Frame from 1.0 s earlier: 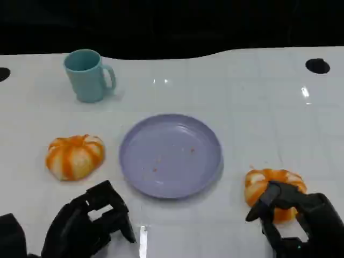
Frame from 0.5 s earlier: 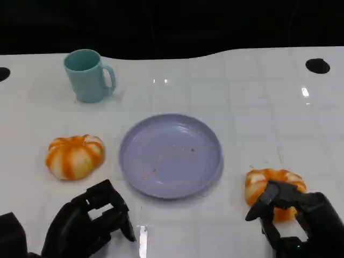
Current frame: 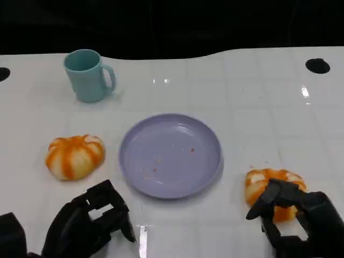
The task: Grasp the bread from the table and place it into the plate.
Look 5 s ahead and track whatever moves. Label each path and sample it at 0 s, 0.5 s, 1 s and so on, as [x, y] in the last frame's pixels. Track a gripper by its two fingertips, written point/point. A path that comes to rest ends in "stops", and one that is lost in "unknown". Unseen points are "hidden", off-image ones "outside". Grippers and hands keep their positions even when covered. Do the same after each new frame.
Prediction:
orange-striped bread bun: [275, 195] [275, 195] [275, 195] [275, 195] [275, 195] [267, 185] [262, 152] [244, 123] [202, 138] [182, 140] [173, 122]
left black gripper: [124, 214]/[134, 241] [124, 214]/[134, 241] [124, 215]/[134, 242] [125, 218]/[135, 245] [126, 217]/[137, 245] [126, 218]/[137, 246] [125, 217]/[134, 245] [125, 217]/[135, 245] [127, 220]/[138, 248] [130, 221]/[140, 249] [132, 222]/[142, 251]
right black gripper: [264, 217]/[247, 218] [253, 205]/[234, 182] [269, 220]/[244, 163] [281, 227]/[251, 170] [273, 223]/[246, 171] [256, 204]/[241, 177] [243, 173]/[241, 163] [226, 143]/[224, 134] [188, 151]/[185, 145] [174, 161]/[166, 146] [177, 168]/[158, 129]

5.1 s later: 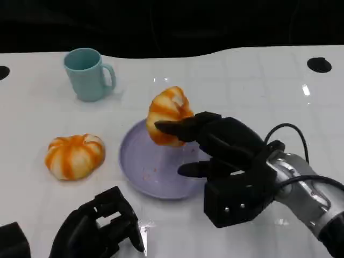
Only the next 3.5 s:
orange-striped bread bun: [170, 117] [177, 148] [164, 166] stops
left black gripper: [132, 223]/[142, 251] [132, 223]/[143, 251] [133, 223]/[143, 251] [133, 222]/[144, 249] [133, 221]/[144, 248] [131, 219]/[141, 247] [126, 218]/[136, 246] [125, 218]/[134, 246]
right black gripper: [178, 170]/[155, 124] [187, 176]/[162, 129] [185, 174]/[162, 134] [204, 183]/[184, 157] [242, 205]/[223, 197] [269, 223]/[252, 226] [262, 224]/[245, 224] [260, 225]/[243, 227]

